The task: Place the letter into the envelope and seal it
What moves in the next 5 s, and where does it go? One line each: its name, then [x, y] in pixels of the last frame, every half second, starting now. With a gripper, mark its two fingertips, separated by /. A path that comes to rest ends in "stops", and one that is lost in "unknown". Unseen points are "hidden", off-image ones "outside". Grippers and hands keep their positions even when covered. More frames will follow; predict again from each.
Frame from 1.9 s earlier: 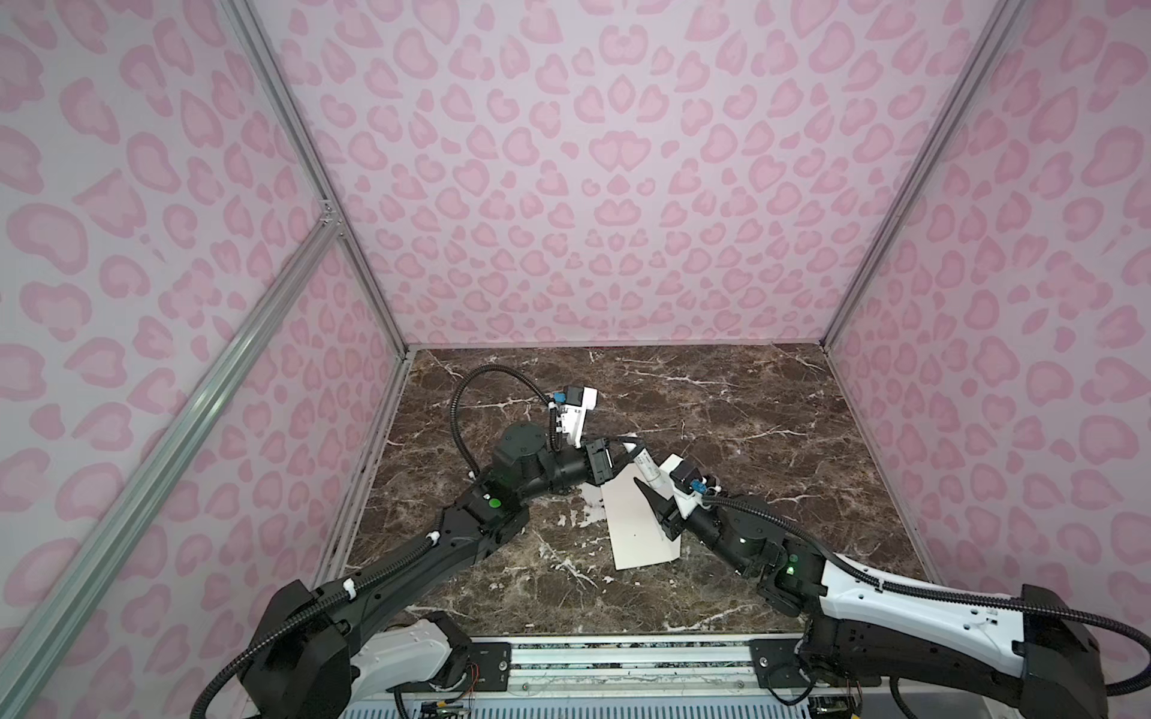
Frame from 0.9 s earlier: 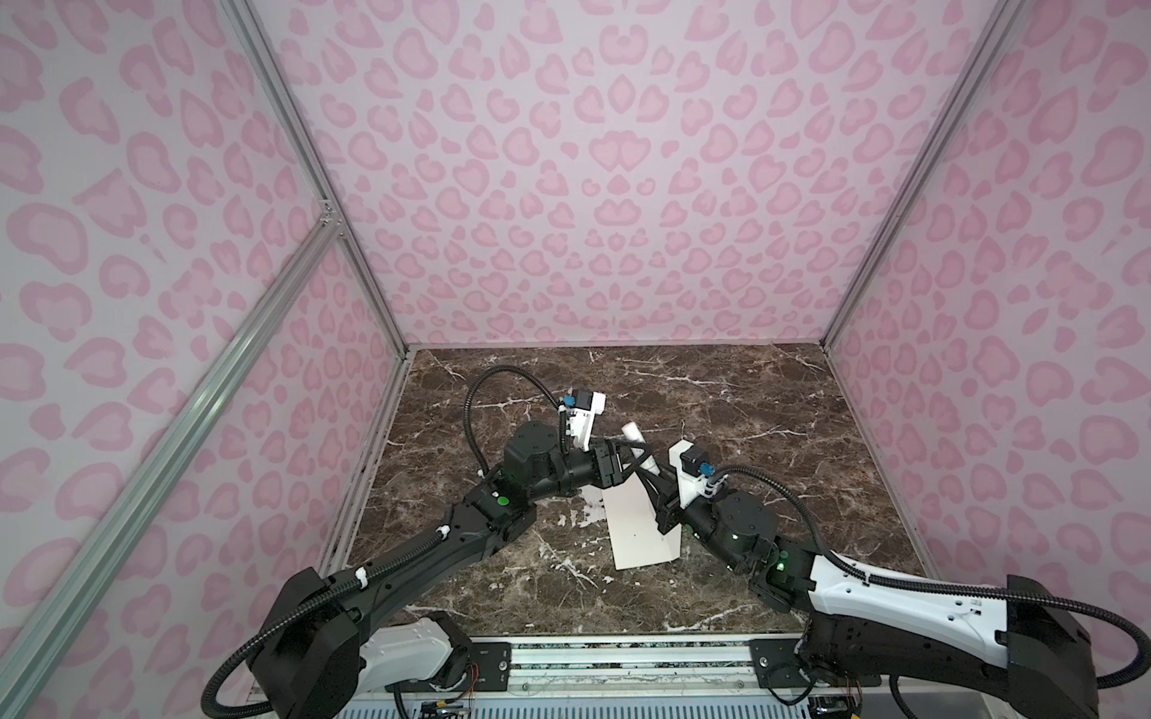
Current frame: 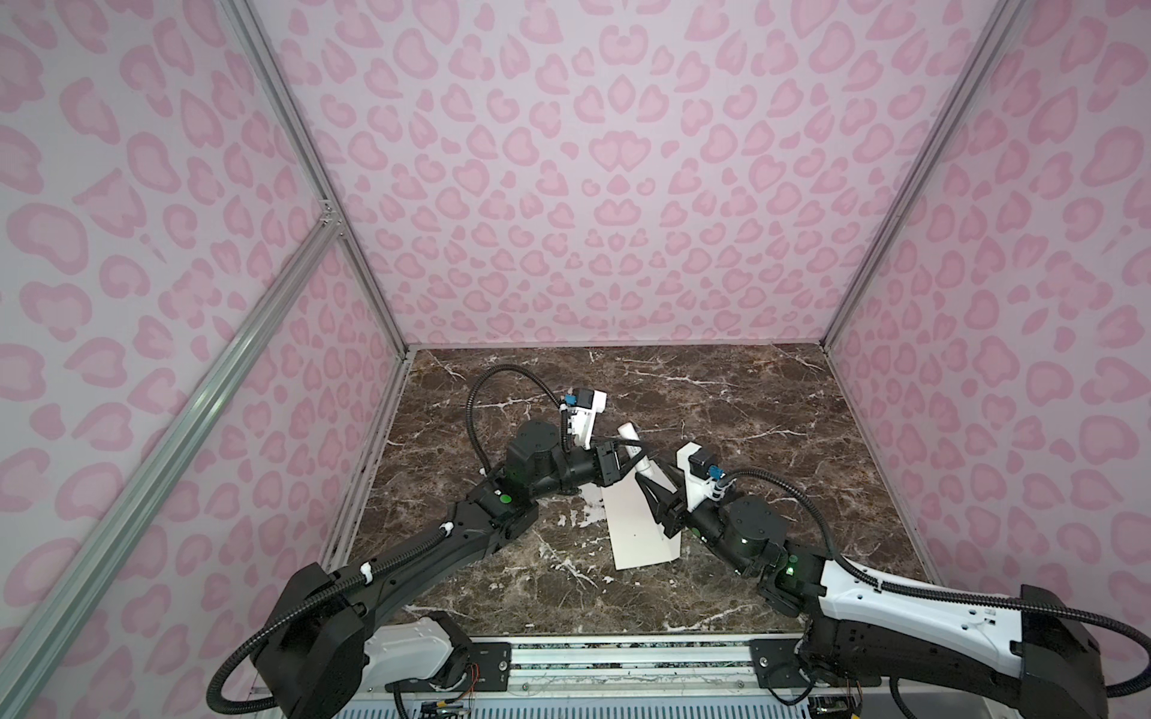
white glue stick: [637, 451] [626, 470] [616, 490] [609, 505] [610, 507] [611, 508] [611, 510] [611, 510] [611, 510] [608, 510] [599, 508]
robot's left gripper: [642, 445]/[648, 446] [611, 462]/[620, 463] [608, 494]/[617, 494] [614, 504]/[622, 503] stops
robot's right gripper: [637, 474]/[657, 460] [693, 467]/[716, 459] [698, 468]/[716, 467] [702, 482]/[710, 483] [694, 503]/[695, 503] [681, 499]/[683, 499] [662, 496]/[664, 496] [651, 499]/[653, 498] [634, 505]/[636, 504] [630, 513]/[632, 513] [632, 514]/[634, 514]

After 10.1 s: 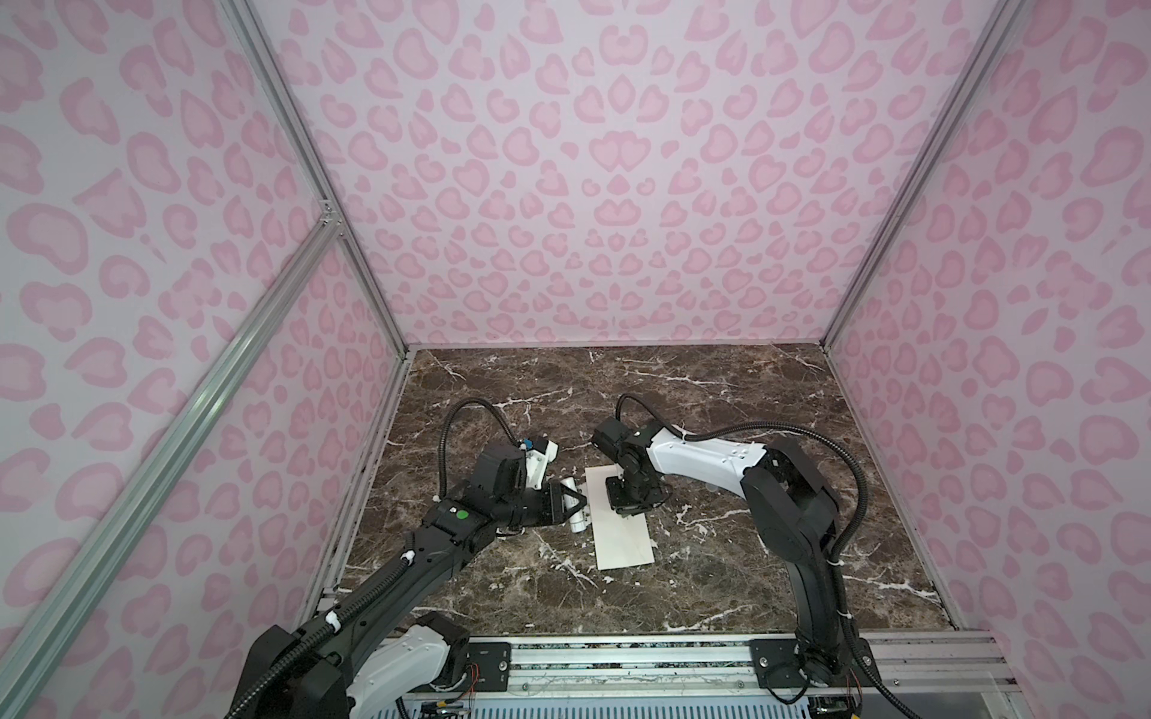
white glue stick: [574, 505] [574, 505] [574, 505] [574, 505] [574, 505] [571, 505] [567, 505] [567, 505] [567, 505] [567, 498] [601, 476]
robot's left gripper: [578, 502]/[585, 501] [577, 502]/[585, 501] [577, 502]/[585, 500] [578, 501]/[585, 500] [577, 502]/[585, 502] [574, 502]/[582, 501] [570, 502]/[578, 501] [569, 502]/[578, 501] [569, 502]/[577, 502] [571, 493]/[579, 492] [605, 473]/[613, 474]
robot's right gripper: [625, 521]/[633, 520] [631, 520]/[632, 520] [628, 520]/[632, 519] [624, 520]/[632, 520] [620, 520]/[632, 518] [609, 506]/[624, 504] [619, 502]/[624, 502] [624, 508]/[625, 507] [631, 496]/[633, 495] [648, 492]/[655, 492] [663, 501]/[671, 499]

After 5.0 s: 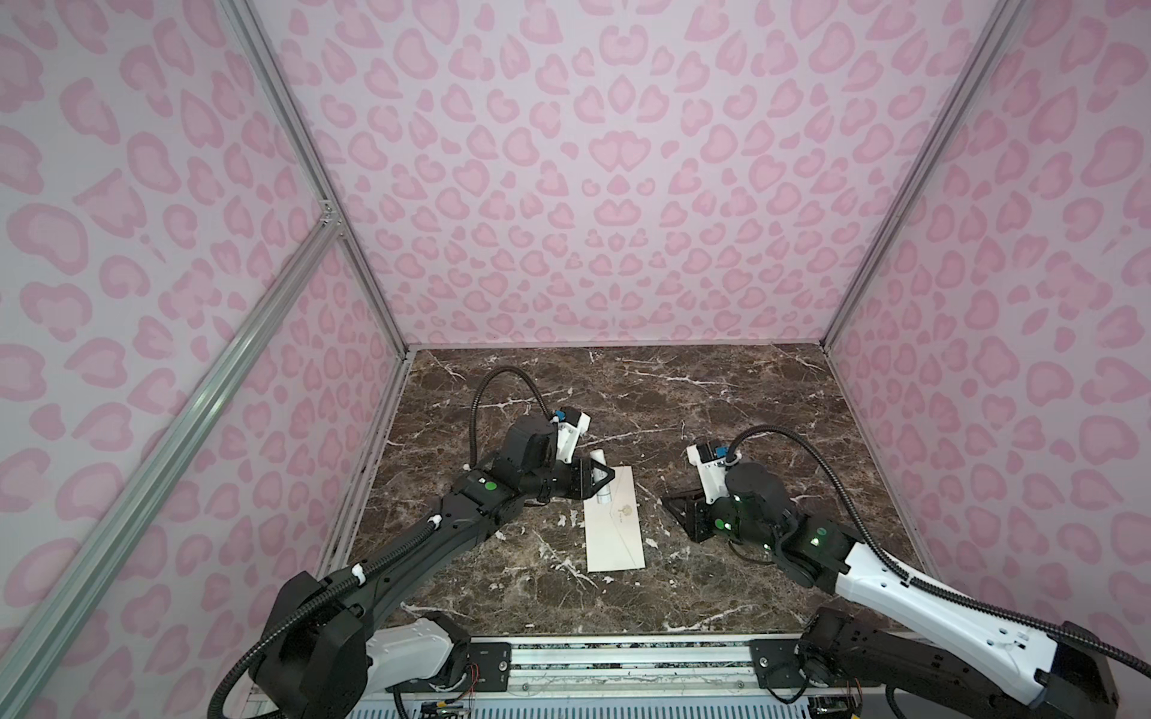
white glue stick: [601, 476] [625, 455] [635, 454] [636, 458] [638, 460] [634, 456] [626, 448] [613, 441] [595, 433] [626, 451] [633, 460]
robot's left gripper: [605, 473]/[613, 474] [634, 446]/[640, 450] [645, 450]/[648, 457] [647, 455]/[649, 462] [650, 459]/[652, 466] [645, 452]/[649, 459] [632, 438]/[640, 443] [624, 434]/[632, 437] [601, 425]/[610, 427] [637, 444]/[641, 450] [646, 455]/[649, 462]
robot's right gripper: [663, 501]/[671, 499] [649, 504]/[662, 488] [635, 500]/[646, 479] [632, 490]/[640, 473] [631, 486]/[636, 475] [631, 480]/[635, 471] [619, 467]/[629, 459] [613, 463]/[625, 457] [631, 477]/[650, 464] [639, 490]/[649, 474] [626, 496]/[632, 480]

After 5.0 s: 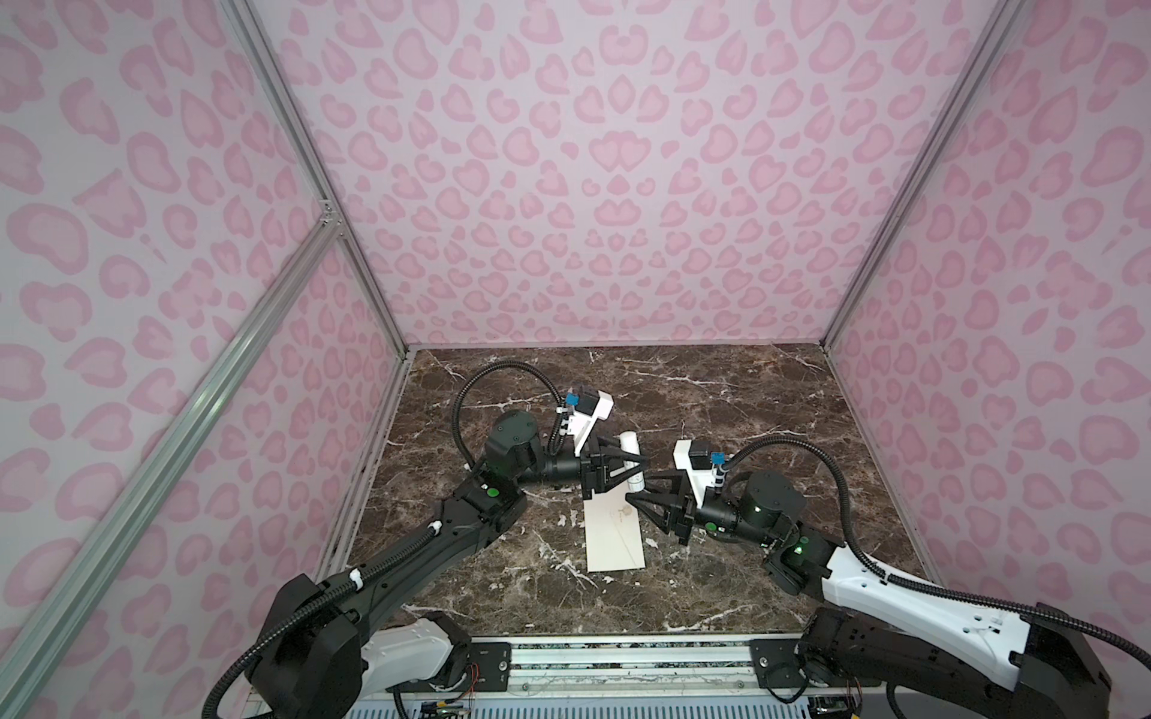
white glue stick: [633, 460] [636, 459] [638, 457] [635, 451] [632, 441] [621, 438] [615, 444] [623, 453] [631, 462] stops
robot's left gripper: [646, 455]/[649, 462] [647, 457]/[650, 464] [649, 450]/[654, 458] [644, 442]/[652, 447] [642, 433]/[650, 438] [619, 427]/[628, 431] [633, 443]/[638, 449] [644, 454]/[646, 461] stops
robot's right gripper: [626, 496]/[632, 480] [628, 491]/[632, 480] [632, 481]/[638, 472] [631, 473]/[641, 466] [628, 465]/[640, 461] [627, 470]/[648, 457] [643, 484]/[656, 470] [624, 496]/[630, 481] [623, 492]/[628, 480] [624, 488]/[628, 479] [625, 481]/[631, 474]

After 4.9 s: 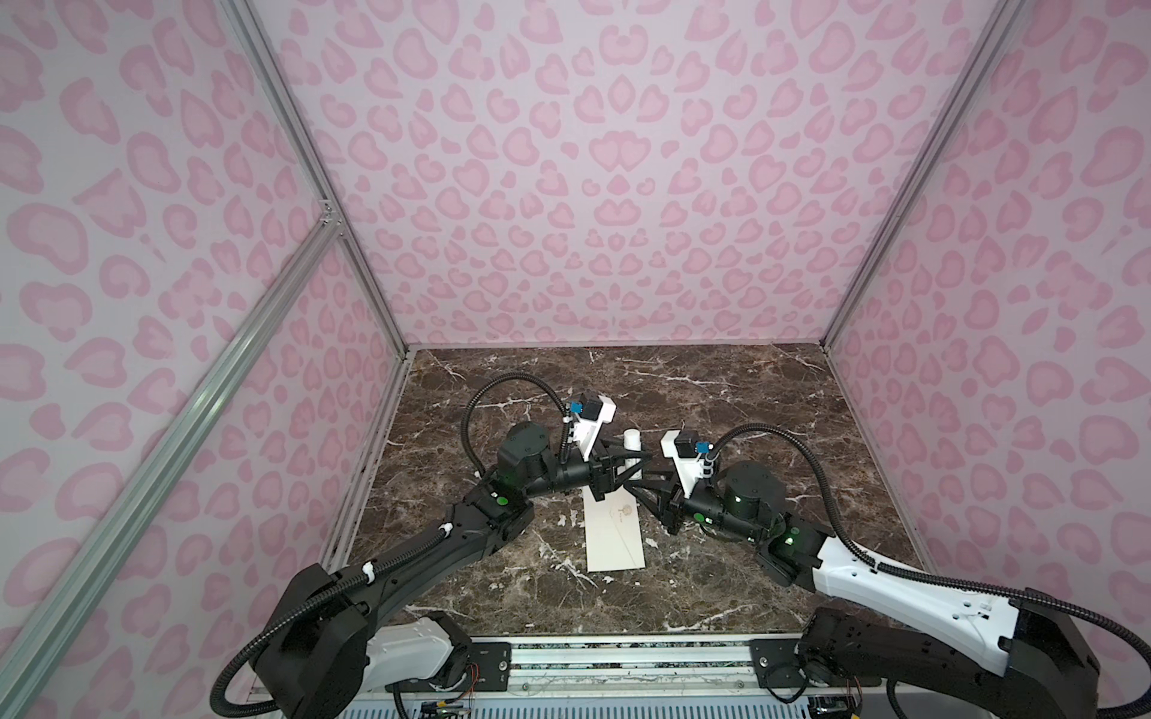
white glue stick: [633, 457] [628, 453] [613, 445] [604, 443] [623, 455] [629, 457] [632, 461] [632, 460] [630, 458] [627, 457] [619, 450]
robot's left gripper: [647, 452]/[652, 459] [637, 443]/[643, 450] [627, 440]/[634, 445] [607, 430]/[615, 434] [638, 448]/[642, 454] [645, 452]/[647, 459] [648, 456]/[650, 464] [649, 456]/[651, 463] [649, 454]/[651, 461] [641, 448]/[646, 455] [628, 437]/[635, 443]
robot's right gripper: [625, 482]/[630, 475] [621, 478]/[630, 471] [612, 479]/[624, 471] [619, 499]/[638, 478] [639, 500]/[650, 482] [625, 503]/[632, 486] [627, 492]/[636, 472] [623, 490]/[632, 472] [624, 485]/[629, 475] [619, 479]/[625, 472] [614, 468]/[623, 462]

